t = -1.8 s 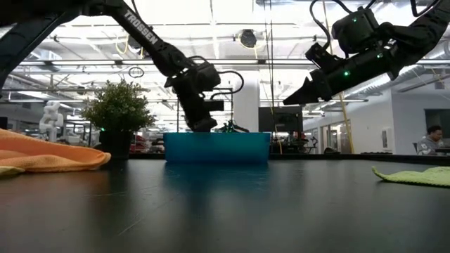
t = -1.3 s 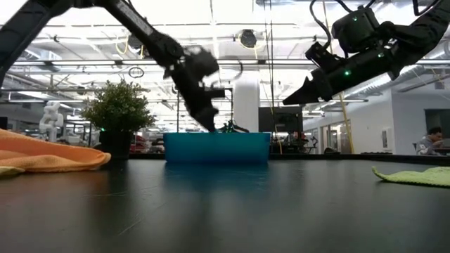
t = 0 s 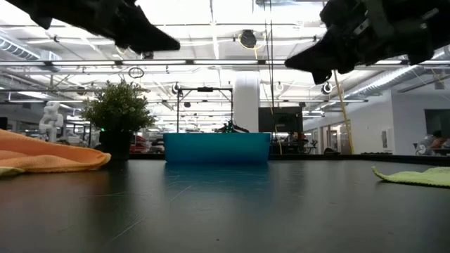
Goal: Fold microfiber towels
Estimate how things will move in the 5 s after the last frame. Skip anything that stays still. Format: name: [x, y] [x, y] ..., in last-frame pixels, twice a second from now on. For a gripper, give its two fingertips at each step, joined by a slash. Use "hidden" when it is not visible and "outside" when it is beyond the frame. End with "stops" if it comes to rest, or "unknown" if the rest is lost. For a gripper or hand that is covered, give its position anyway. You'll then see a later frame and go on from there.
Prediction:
orange microfiber towel: [39, 154] [39, 154] [39, 154] [39, 154] [39, 154] [39, 154] [39, 154] [39, 154] [38, 154] [49, 139] [81, 109]
yellow microfiber towel: [8, 171] [8, 171] [8, 171] [8, 171] [8, 171] [8, 171] [8, 171] [8, 171] [8, 171] [15, 170] [30, 168]
left gripper: [179, 49]/[179, 45] [149, 49]/[151, 46] [125, 56]/[127, 52] [107, 63]/[110, 59] [93, 70]/[97, 66] [79, 84]/[85, 81] [45, 116]/[59, 114] [58, 136]/[76, 129] [76, 153]/[95, 141] [91, 129]/[102, 124] [141, 59]/[145, 57]
right gripper: [285, 65]/[285, 62] [299, 66]/[299, 62] [304, 80]/[304, 75] [295, 85]/[295, 80] [279, 82]/[278, 77] [266, 80]/[265, 74] [265, 78]/[263, 73] [265, 77]/[263, 71] [265, 76]/[263, 70] [254, 69]/[253, 63] [233, 50]/[233, 44]

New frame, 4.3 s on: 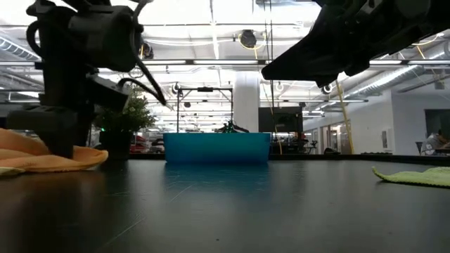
orange microfiber towel: [38, 154] [66, 116] [107, 108] [152, 107] [180, 107] [177, 107] [177, 107] [180, 105] [184, 108] [188, 111] [188, 111]
yellow microfiber towel: [8, 171] [26, 168] [31, 168] stops
left gripper: [68, 161]/[82, 155] [126, 80]/[131, 77] [151, 46]/[155, 43] [168, 23]/[172, 20] [179, 9]/[183, 6] [176, 6]/[181, 3] [175, 5]/[179, 3] [173, 8]/[176, 5] [131, 69]/[140, 65] [90, 129]/[104, 125] [98, 173]/[124, 158]
right gripper: [264, 77]/[262, 71] [240, 57]/[239, 50] [226, 41]/[225, 35] [213, 25]/[214, 21] [206, 15]/[207, 11] [203, 15]/[205, 11] [198, 6]/[199, 2] outside outside [213, 0]/[214, 0] [212, 0]/[214, 0]

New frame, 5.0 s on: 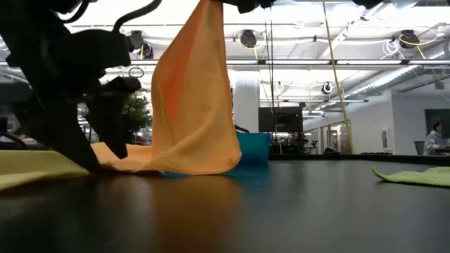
orange microfiber towel: [188, 111] [191, 111] [197, 112] [217, 80] [201, 91] [188, 96] [218, 105] [225, 139] [233, 141] [236, 138] [239, 137]
left gripper: [98, 173]/[124, 158] [118, 173]/[125, 168] [129, 58]/[133, 56] outside outside outside [117, 11]/[122, 8] [142, 90]/[146, 88] [161, 98]/[165, 96] [148, 92]/[152, 89] [117, 92]/[121, 90]
right gripper: [212, 0]/[214, 0] [212, 0]/[213, 0] outside outside outside outside outside [316, 93]/[314, 90] [309, 110]/[307, 107] [314, 85]/[312, 81] [336, 83]/[333, 79]

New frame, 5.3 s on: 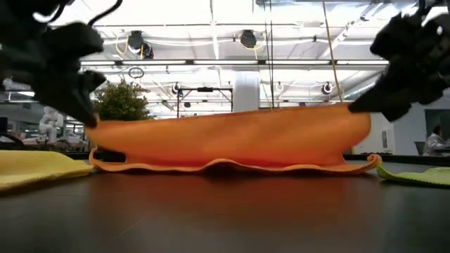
orange microfiber towel: [239, 141] [240, 150] [238, 159] [238, 163] stops
left gripper: [92, 128]/[96, 124] [96, 129]/[101, 125] [112, 113]/[117, 108] [132, 107]/[136, 103] [133, 136]/[136, 131] [122, 160]/[127, 157] [94, 149]/[100, 146] [66, 137]/[74, 136] [66, 139]/[76, 136] [74, 143]/[84, 140] [81, 148]/[93, 143]
right gripper: [350, 111]/[348, 107] [358, 122]/[355, 117] [349, 114]/[350, 110] [323, 96]/[323, 91] [319, 127]/[316, 123] [319, 152]/[315, 148] [317, 146]/[313, 142] [315, 140]/[312, 137] [307, 129]/[304, 126] [298, 118]/[295, 114] [289, 107]/[286, 102]

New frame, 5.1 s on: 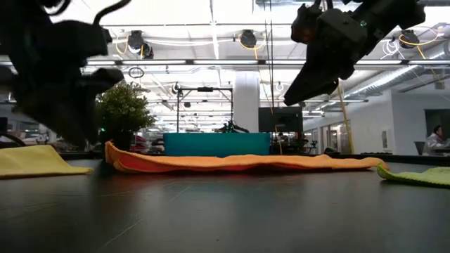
orange microfiber towel: [236, 163] [236, 163] [236, 163] [236, 163] [236, 163] [236, 163] [236, 163] [236, 163] [237, 163] [233, 160] [218, 153]
left gripper: [83, 149]/[94, 144] [101, 172]/[114, 167] [67, 162]/[92, 151] [71, 133]/[97, 117] [87, 150]/[108, 139] [103, 168]/[120, 160] [102, 170]/[117, 161] [103, 171]/[118, 161] [111, 168]/[124, 160] [127, 158]/[135, 153] [141, 142]/[148, 137]
right gripper: [287, 105]/[284, 99] [282, 100]/[279, 93] [281, 100]/[279, 93] [280, 99]/[278, 93] [278, 96]/[276, 90] [276, 93]/[274, 87] [276, 96]/[274, 89] [272, 91]/[270, 83] [254, 93]/[253, 84] [226, 109]/[225, 101] [193, 110]/[190, 103]

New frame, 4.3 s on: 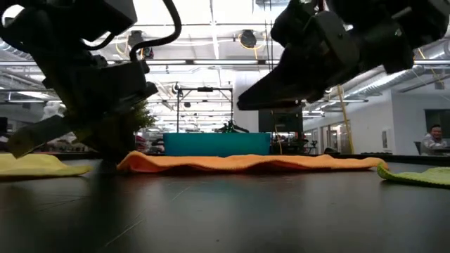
orange microfiber towel: [238, 163] [224, 156] [210, 148] [209, 147] [208, 145] [207, 138] [206, 131] [203, 125] [196, 121] [193, 115] [209, 105]
left gripper: [121, 164]/[129, 159] [135, 149]/[142, 143] [150, 133]/[155, 127] [152, 127]/[158, 122] [150, 122]/[155, 117] [131, 130]/[139, 120] [111, 137]/[122, 124] [93, 128]/[104, 114] [75, 95]/[84, 84] [64, 63]/[72, 55] [82, 42]/[92, 35]
right gripper: [239, 108]/[238, 100] [206, 110]/[204, 102] [173, 111]/[169, 104] [165, 117]/[163, 110] [159, 124]/[158, 117] [161, 110]/[159, 103] [162, 96]/[160, 90] [161, 85]/[159, 79] [157, 77]/[154, 72] [164, 66]/[162, 61] [215, 39]/[213, 34]

